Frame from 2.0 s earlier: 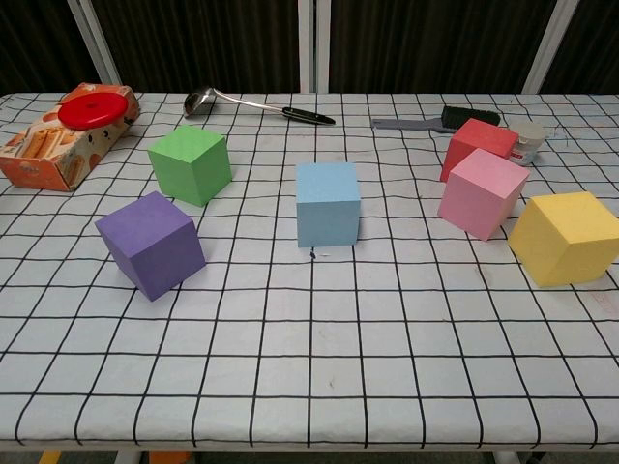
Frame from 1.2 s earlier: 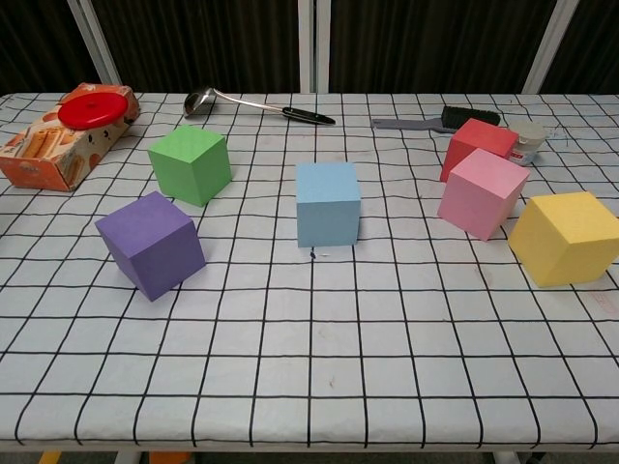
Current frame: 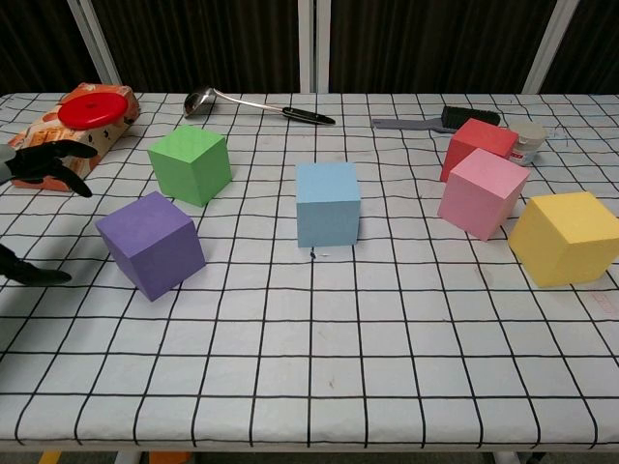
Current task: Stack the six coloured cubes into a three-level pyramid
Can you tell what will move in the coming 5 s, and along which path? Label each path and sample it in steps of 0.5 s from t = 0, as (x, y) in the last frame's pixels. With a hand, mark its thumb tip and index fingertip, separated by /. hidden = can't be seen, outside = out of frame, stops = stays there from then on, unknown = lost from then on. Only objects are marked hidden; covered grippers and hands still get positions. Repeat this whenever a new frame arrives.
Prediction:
purple cube: (152, 245) (152, 245) (152, 245) (155, 241) (172, 220) (198, 204) (234, 196) (247, 196) (255, 199) (264, 202) (269, 204)
left robot hand: (72, 277)/(97, 153) (97, 271)/(143, 140) (97, 274)/(193, 175) (122, 261)/(214, 183) (154, 235)/(221, 162) (199, 215)/(237, 144) (241, 207)/(268, 137) (254, 207)/(278, 139) (265, 209)/(285, 143) (275, 212)/(294, 146) (281, 216)/(299, 148)

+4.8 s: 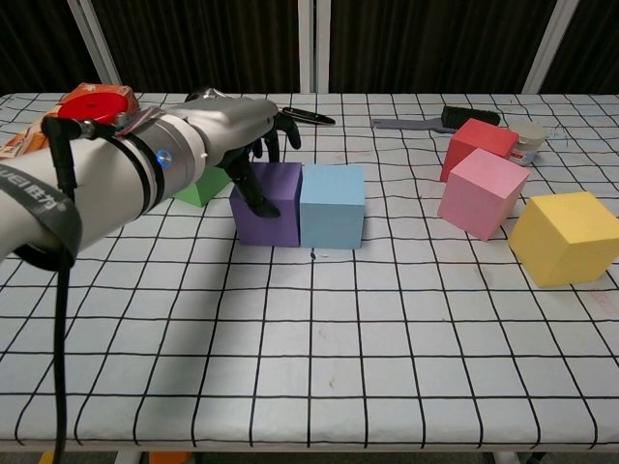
left robot hand: (280, 214)/(298, 148) (283, 218)/(301, 149) (284, 221)/(305, 147) (284, 220)/(307, 141) (283, 216)/(306, 136) (289, 213)/(311, 130) (290, 213)/(309, 131) (288, 217)/(309, 134) (279, 225)/(303, 137) (189, 214)/(220, 120) (57, 193)/(67, 98)

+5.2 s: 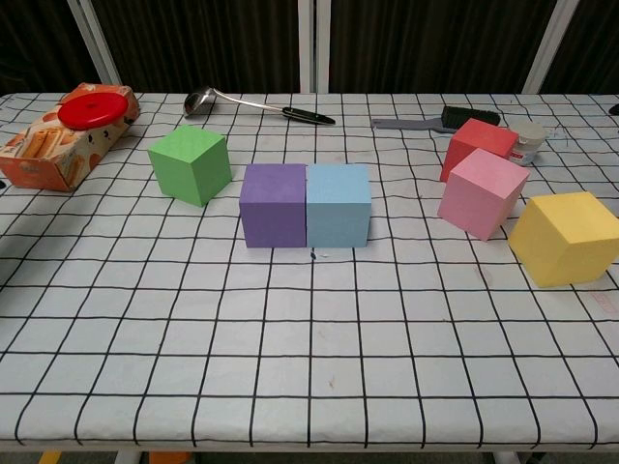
yellow cube: (567, 239) (560, 235) (564, 214) (516, 109) (442, 151) (446, 162) (444, 152) (434, 146) (459, 169) (476, 167) (443, 182)
pink cube: (483, 193) (483, 193) (483, 193) (480, 193) (480, 193) (486, 194) (483, 193) (490, 195) (502, 194) (524, 190) (523, 190)
red cube: (478, 157) (478, 157) (478, 157) (478, 157) (478, 157) (478, 157) (478, 157) (478, 156) (483, 155) (496, 155) (495, 155)
right robot hand: (617, 198)/(609, 111) (586, 253)/(522, 163) (584, 231)/(528, 133) (535, 122)/(486, 12) (457, 161)/(408, 70) (464, 175)/(419, 89) (465, 176)/(418, 90) (458, 170)/(407, 84) (485, 189)/(418, 117) (504, 187)/(435, 125) (472, 198)/(401, 141)

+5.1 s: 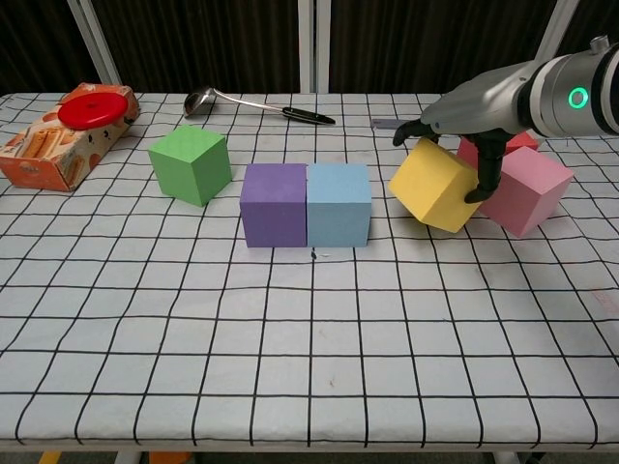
yellow cube: (436, 185) (427, 206) (424, 205) (424, 205) (424, 205) (424, 203) (428, 198) (438, 194) (441, 188) (418, 197) (408, 199)
right robot hand: (465, 200)/(395, 144) (460, 202)/(390, 137) (468, 194)/(403, 118) (474, 195)/(421, 102) (448, 225)/(416, 123) (432, 225)/(411, 126) (433, 219)/(408, 125) (450, 212)/(408, 120) (457, 206)/(398, 119) (435, 216)/(372, 128) (425, 217)/(364, 129)

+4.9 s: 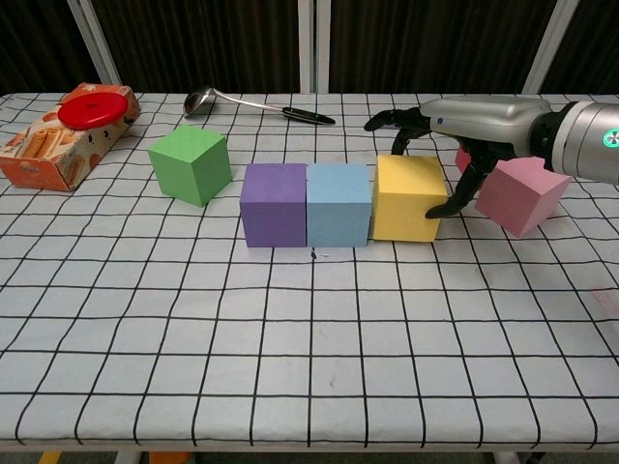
yellow cube: (409, 197) (405, 204) (402, 206) (399, 205) stops
left robot hand: outside outside outside outside outside outside outside outside (78, 162)/(126, 75) (133, 167)/(193, 93) (161, 171)/(222, 111)
right robot hand: (426, 216)/(365, 128) (422, 221)/(361, 134) (419, 223)/(357, 137) (415, 223)/(353, 137) (413, 222)/(351, 137) (416, 223)/(353, 132) (449, 158)/(396, 49) (533, 62)/(497, 0) (584, 28)/(551, 0) outside outside

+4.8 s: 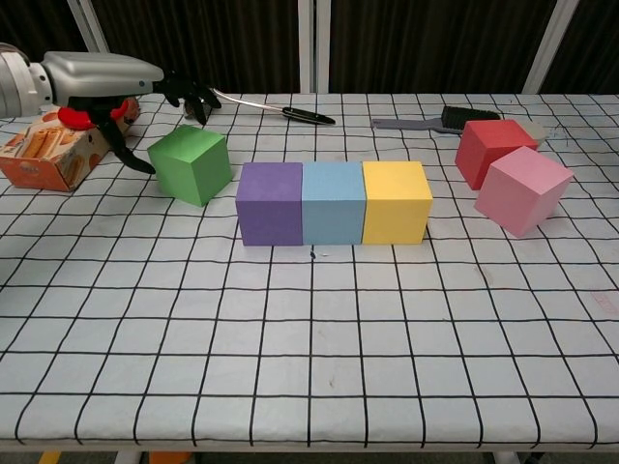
green cube: (191, 164) (190, 160) (187, 103) (186, 74) (186, 73) (208, 90) (272, 110) (301, 123) (299, 138) (301, 149) (299, 148)
left robot hand: (155, 172)/(220, 106) (169, 169)/(226, 117) (170, 115)/(212, 52) (172, 86)/(193, 8) (174, 87)/(184, 8) (196, 101)/(217, 22) (261, 124)/(293, 45) (292, 140)/(328, 63) (291, 154)/(328, 80) (293, 166)/(332, 92) (290, 164)/(330, 91)

